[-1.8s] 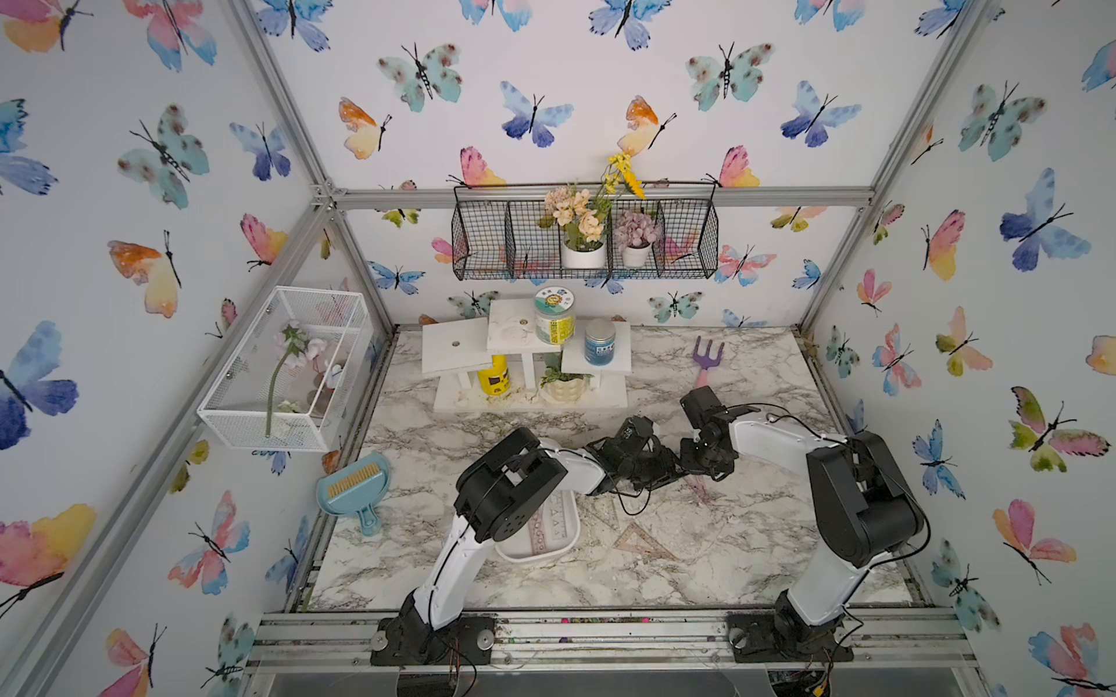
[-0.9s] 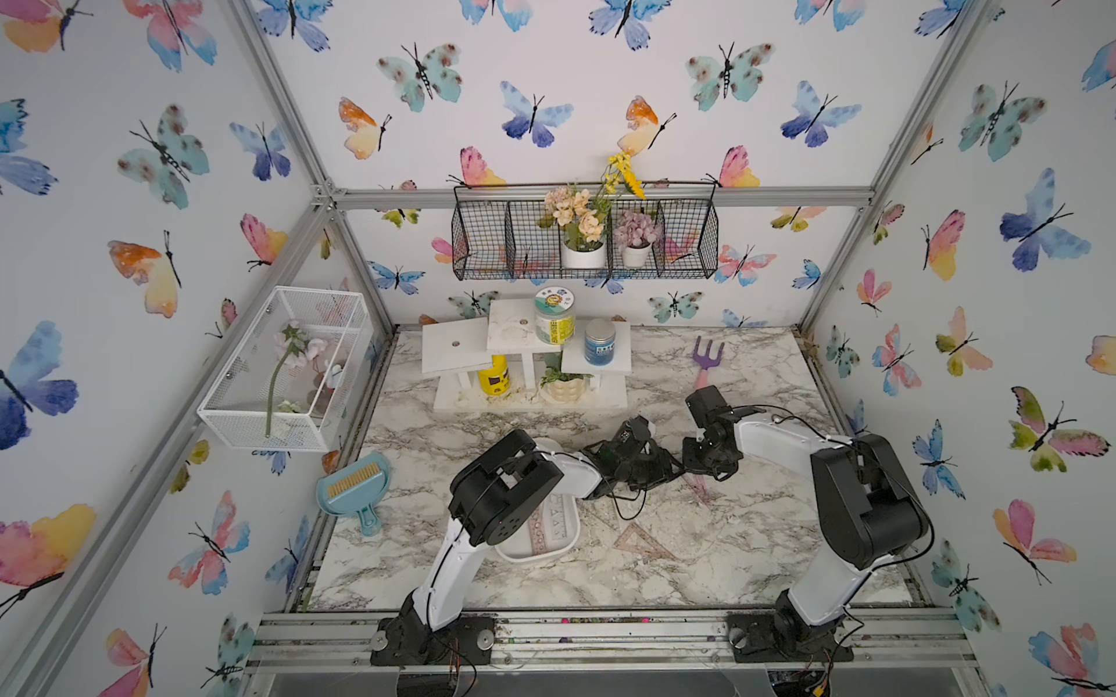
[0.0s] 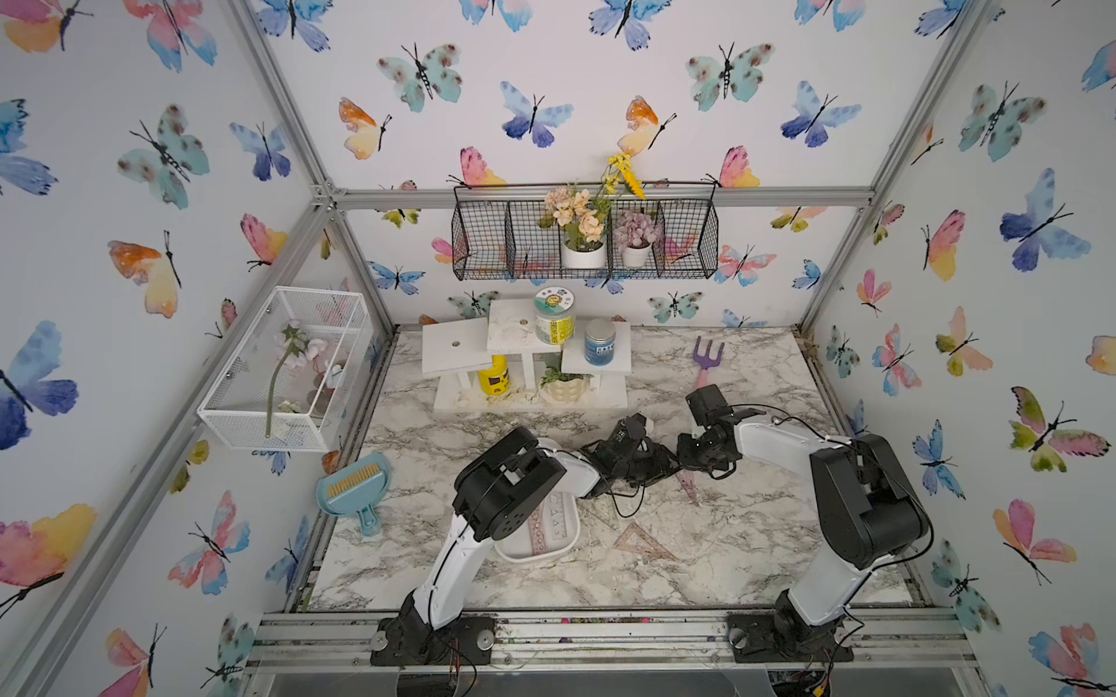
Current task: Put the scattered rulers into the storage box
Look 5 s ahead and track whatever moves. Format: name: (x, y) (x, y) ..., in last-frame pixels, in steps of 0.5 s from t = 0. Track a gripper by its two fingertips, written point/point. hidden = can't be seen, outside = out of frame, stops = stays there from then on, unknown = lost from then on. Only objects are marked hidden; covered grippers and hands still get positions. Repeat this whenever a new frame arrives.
left gripper: (678, 469)/(677, 462) (661, 464)/(660, 457) (643, 460)/(644, 452) (629, 456)/(631, 447) (628, 455)/(630, 446) (634, 456)/(635, 448) (649, 458)/(649, 451) stops
right gripper: (678, 465)/(678, 455) (671, 467)/(671, 457) (663, 469)/(665, 459) (657, 470)/(659, 460) stops

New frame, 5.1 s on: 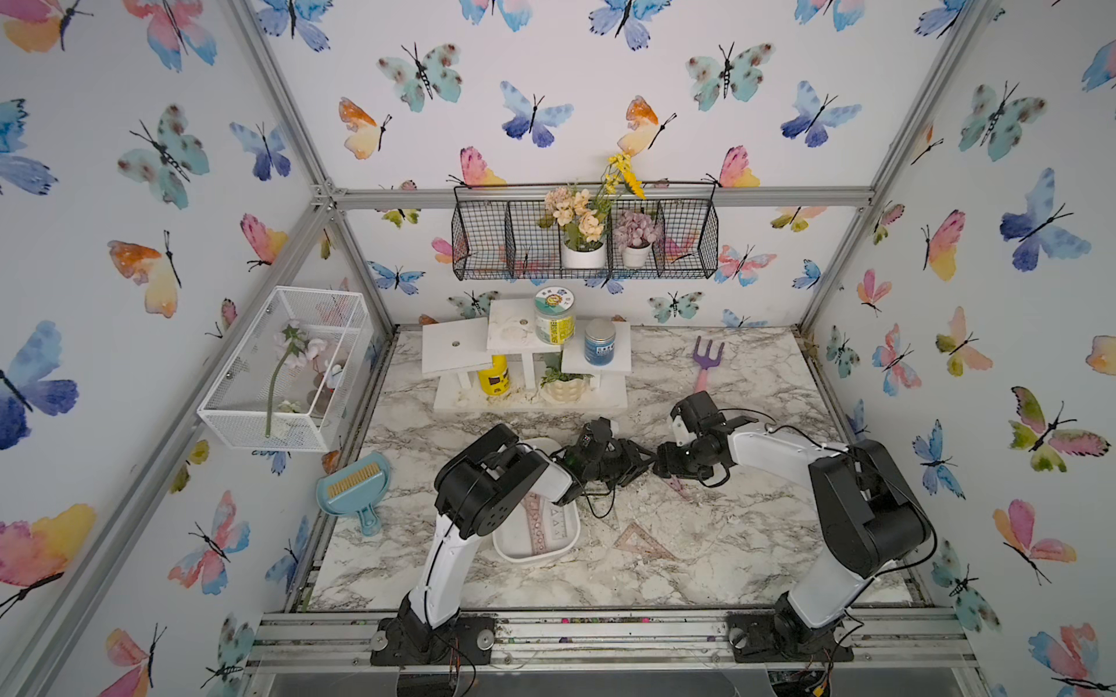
pink triangle ruler: (671, 477) (671, 477) (671, 477) (672, 479) (672, 481) (630, 454) (534, 484) (525, 500) stops
pink triangle ruler: (642, 544) (642, 544) (642, 544) (642, 544) (642, 544) (642, 544) (642, 544) (642, 544) (642, 540) (642, 531) (650, 511)
left gripper: (656, 462)/(656, 455) (657, 462)/(657, 455) (657, 462)/(657, 455) (658, 465)/(658, 458) (659, 470)/(659, 464) (624, 440)/(624, 434) (531, 468)/(531, 461) (528, 469)/(529, 458) (529, 454)/(531, 439) (531, 458)/(533, 442) (549, 457)/(551, 442)
right gripper: (654, 474)/(656, 462) (653, 473)/(655, 462) (652, 472)/(654, 462) (653, 473)/(655, 463) (658, 472)/(659, 461) (657, 416)/(654, 404) (629, 461)/(627, 450) (613, 520)/(610, 508) (616, 550)/(611, 539) (617, 539)/(613, 528) (625, 513)/(622, 503)

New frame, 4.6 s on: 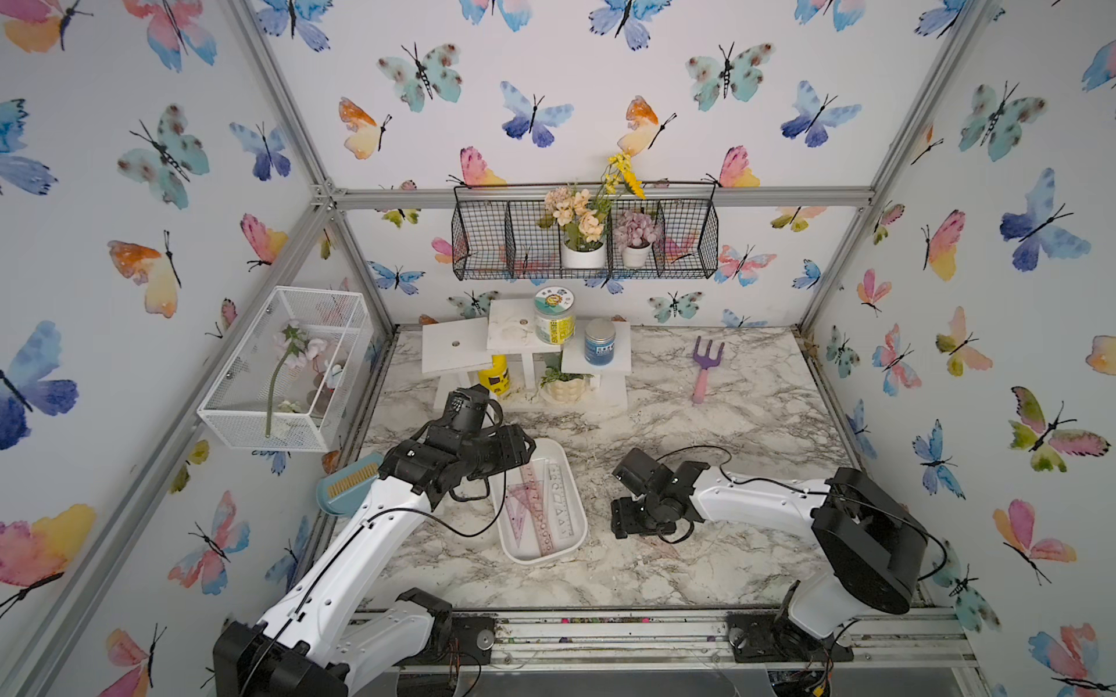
pink triangle ruler: (642, 530) (652, 507) (662, 484) (669, 472) (667, 474) (657, 474) stops
left gripper: (532, 458)/(534, 443) (553, 456)/(555, 442) (575, 454)/(576, 441) (591, 449)/(593, 437) (597, 442)/(599, 430) (600, 441)/(602, 430) (631, 444)/(633, 434) (635, 457)/(646, 454) (639, 470)/(658, 473) (644, 473)/(665, 476) (646, 477)/(665, 479)
right gripper: (617, 537)/(614, 526) (627, 507)/(625, 497) (637, 476)/(635, 467) (649, 469)/(647, 460) (650, 484)/(649, 475) (633, 483)/(631, 474) (673, 470)/(673, 460) (680, 472)/(680, 462) (687, 474)/(687, 463) stops

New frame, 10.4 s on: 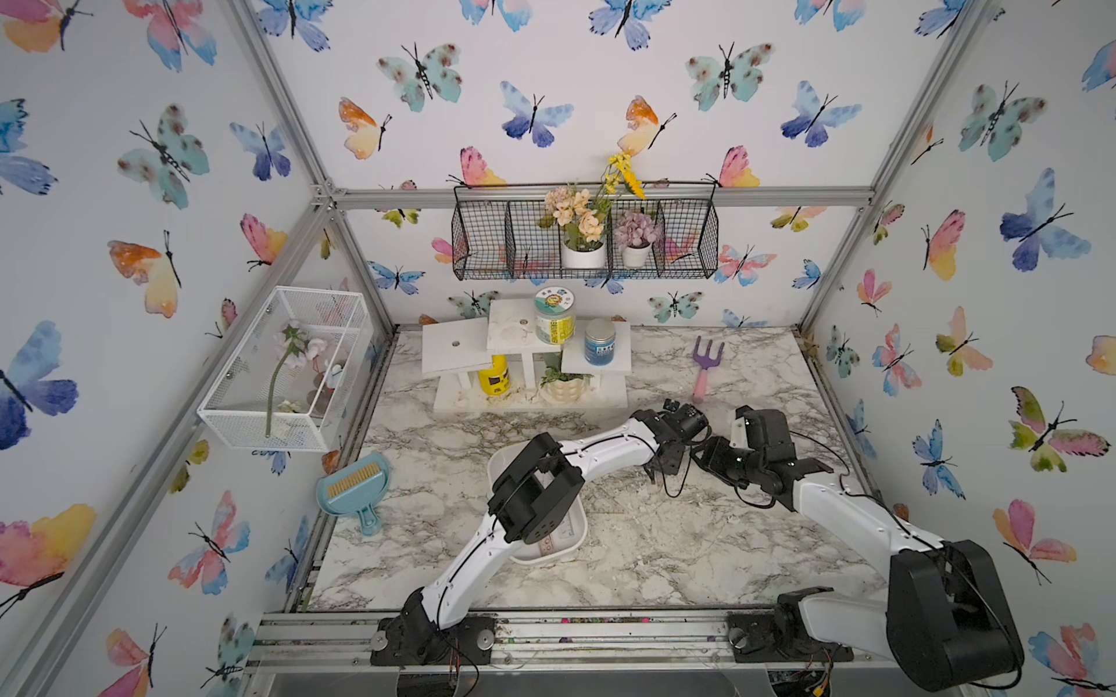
pink triangle ruler: (656, 470) (648, 475) (636, 483) stops
left gripper: (650, 481)/(668, 481) (636, 496)/(655, 494) (622, 504)/(641, 501) (623, 495)/(640, 494) stops
right gripper: (691, 458)/(692, 451) (691, 462)/(692, 455) (687, 465)/(689, 458) (682, 466)/(684, 459) (682, 465)/(684, 458) (682, 465)/(684, 458) (673, 469)/(674, 462) (656, 471)/(657, 464) (649, 467)/(651, 460) (652, 461)/(654, 454) (661, 455)/(662, 448)

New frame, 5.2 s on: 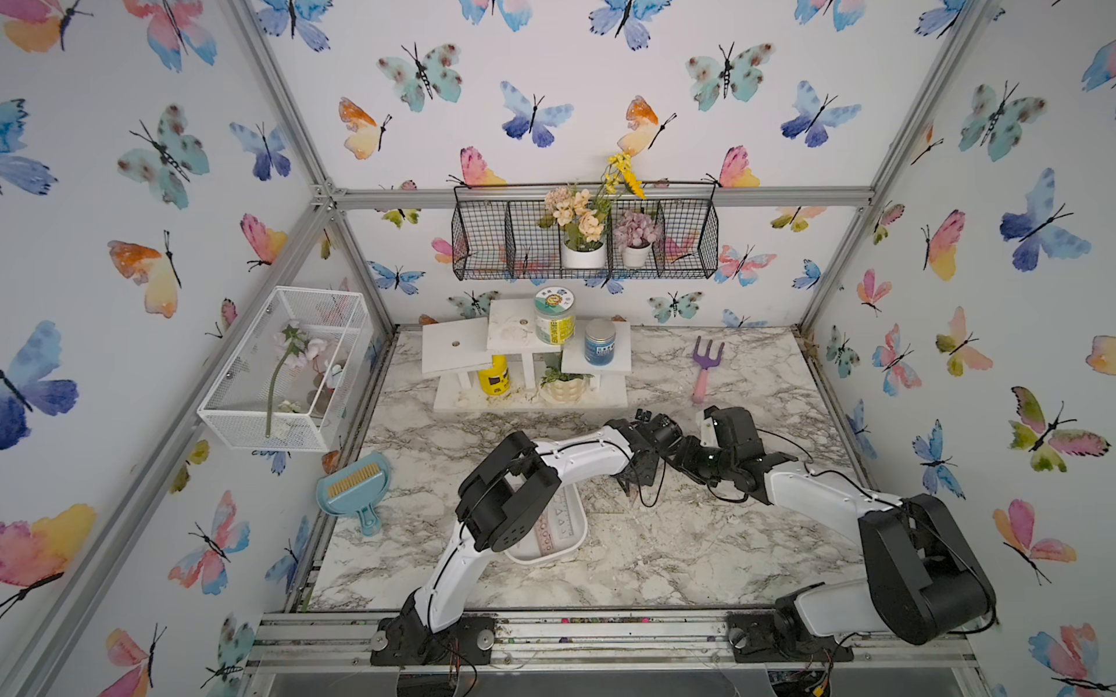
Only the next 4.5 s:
pink triangle ruler: (633, 483) (633, 483) (629, 483) (626, 482) (633, 468) (599, 471) (541, 494) (531, 503) stops
left gripper: (626, 493)/(642, 493) (619, 497)/(635, 497) (611, 494)/(628, 494) (605, 491)/(623, 491) (611, 468)/(625, 465) (579, 452)/(588, 443) (525, 456)/(529, 441) stops
right gripper: (663, 458)/(664, 451) (659, 464)/(661, 457) (649, 465)/(651, 458) (642, 464)/(643, 458) (638, 448)/(640, 443) (598, 450)/(599, 443) (544, 468)/(543, 460) (585, 464)/(584, 451) (605, 497)/(600, 486) (601, 509)/(596, 499)

